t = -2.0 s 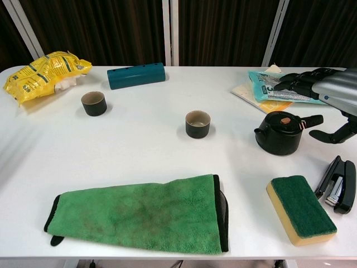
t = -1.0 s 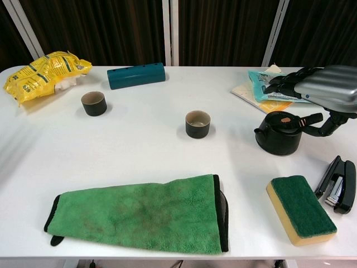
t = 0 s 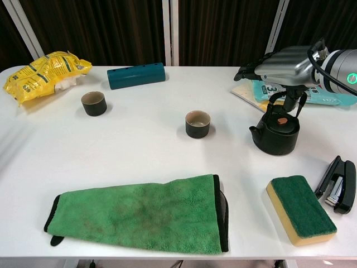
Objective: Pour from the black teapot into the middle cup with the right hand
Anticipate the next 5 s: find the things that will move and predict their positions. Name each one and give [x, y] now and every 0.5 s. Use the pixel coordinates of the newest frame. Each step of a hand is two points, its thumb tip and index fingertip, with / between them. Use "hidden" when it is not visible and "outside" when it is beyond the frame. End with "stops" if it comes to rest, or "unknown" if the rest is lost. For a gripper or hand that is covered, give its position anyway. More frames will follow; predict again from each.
five-fingered robot hand: [274, 109]/[235, 79] [276, 104]/[247, 82] [273, 89]/[262, 90] [275, 86]/[271, 101] [278, 91]/[281, 109] [281, 95]/[286, 112] [277, 108]/[290, 112] [276, 123]/[293, 112] [274, 128]/[295, 115] [273, 128]/[295, 114] [270, 124]/[293, 111]

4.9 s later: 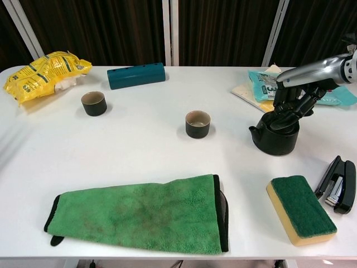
black teapot: [278, 130] [279, 130] [280, 112] [290, 103] [295, 96] [297, 91] [300, 88] [300, 83] [287, 79] [256, 73] [238, 76]
five-fingered robot hand: [271, 127]/[295, 113] [264, 114]/[288, 103] [264, 97]/[290, 84] [269, 83]/[297, 72] [272, 71]/[300, 62] [275, 62]/[304, 56] [281, 62]/[307, 54] [284, 65]/[306, 56] [270, 62]/[292, 53] [237, 60]/[257, 50] [219, 66]/[239, 55]

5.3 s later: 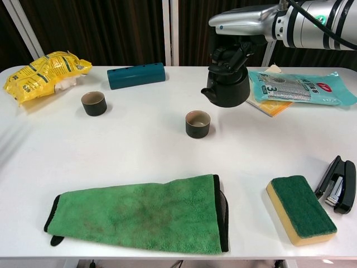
black teapot: [228, 78] [231, 83] [231, 85] [229, 86] [228, 85] [227, 84] [226, 84] stops
five-fingered robot hand: [209, 69]/[229, 58] [211, 77]/[230, 66] [210, 83]/[229, 72] [208, 86]/[226, 74] [206, 86]/[224, 75] [205, 86]/[223, 75] [204, 87]/[222, 76] [203, 87]/[221, 76] [203, 87]/[221, 77] stops

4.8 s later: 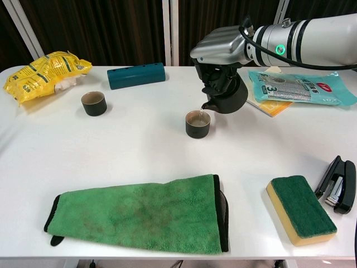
black teapot: [225, 87] [224, 87] [223, 86] [221, 86] [218, 82] [222, 64] [261, 78] [274, 105] [277, 117] [276, 120] [276, 121]
five-fingered robot hand: [202, 90]/[221, 79] [201, 90]/[220, 80] [200, 90]/[219, 79] [198, 90]/[217, 79] [196, 79]/[216, 69] [207, 46]/[231, 37] [247, 63]/[269, 55] [261, 91]/[283, 85] [263, 105]/[284, 98] [263, 108]/[285, 101] [264, 109]/[286, 102]

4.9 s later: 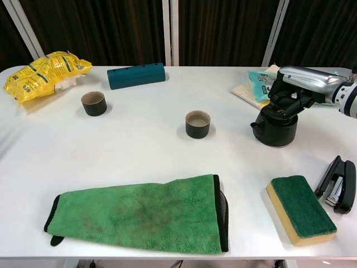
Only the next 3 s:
five-fingered robot hand: [263, 109]/[286, 102] [266, 109]/[288, 103] [264, 122]/[287, 105] [261, 118]/[279, 103] [263, 114]/[265, 79] [284, 104]/[281, 43] [313, 90]/[317, 13]

